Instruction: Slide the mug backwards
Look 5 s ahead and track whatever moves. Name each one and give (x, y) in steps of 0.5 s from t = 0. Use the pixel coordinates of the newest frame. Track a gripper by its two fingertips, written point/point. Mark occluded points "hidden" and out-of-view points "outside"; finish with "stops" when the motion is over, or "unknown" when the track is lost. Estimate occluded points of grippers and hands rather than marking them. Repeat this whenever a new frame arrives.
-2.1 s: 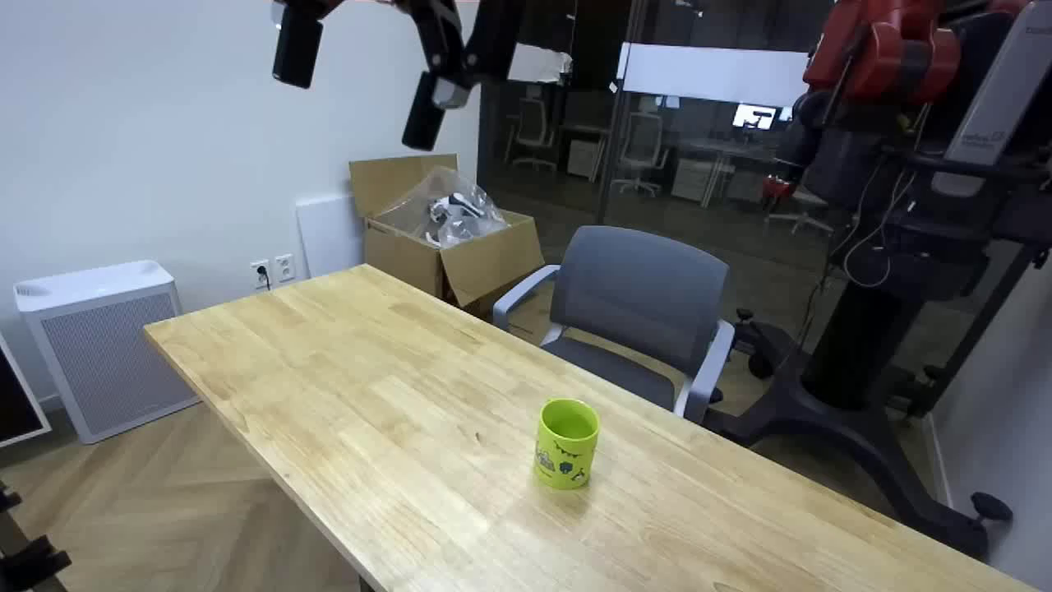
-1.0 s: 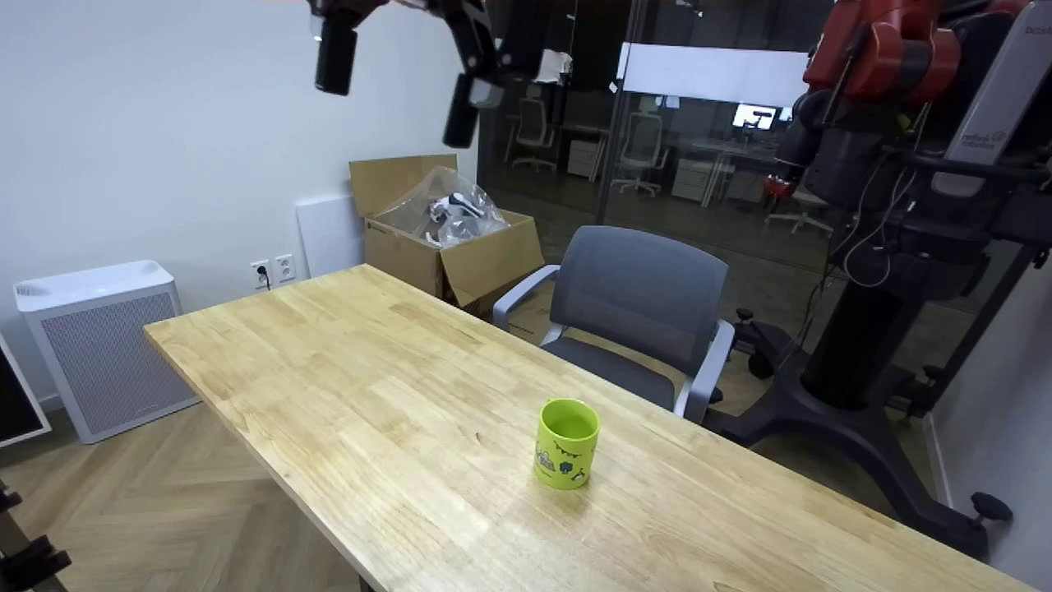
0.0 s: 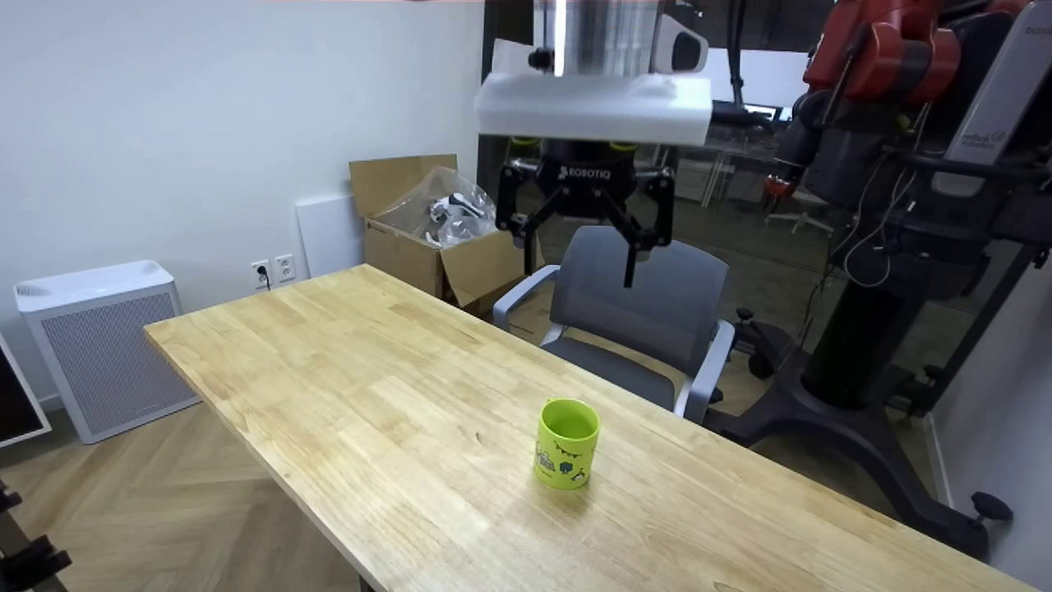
gripper: (628, 280)/(538, 270) (631, 294)/(544, 284) (601, 327)/(526, 316) (580, 368)/(516, 360) (585, 368)/(521, 364) (552, 390)/(491, 386) (546, 410)/(485, 409) (556, 417)/(494, 419) (563, 432)/(500, 432) (571, 436)/(509, 436) (572, 434)/(510, 433)

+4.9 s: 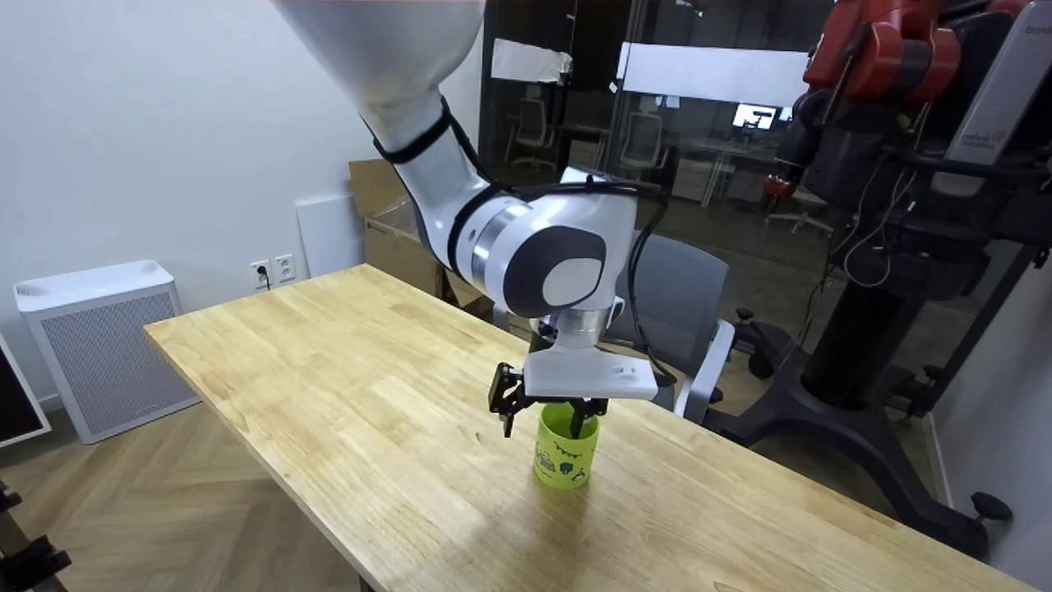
lime green patterned mug: (565, 444) (565, 444) (565, 444) (565, 443) (564, 438) (562, 437) (536, 431) (503, 423) (470, 414) (442, 430) (417, 445)
gripper: (572, 434)/(510, 433) (581, 428)/(520, 429) (578, 427)/(519, 425) (567, 431)/(526, 430) (544, 434)/(534, 433) (540, 432)/(534, 431) (526, 423)/(520, 422) (490, 403)/(484, 403) (448, 408)/(442, 407) (413, 422)/(406, 421) (393, 435)/(387, 433)

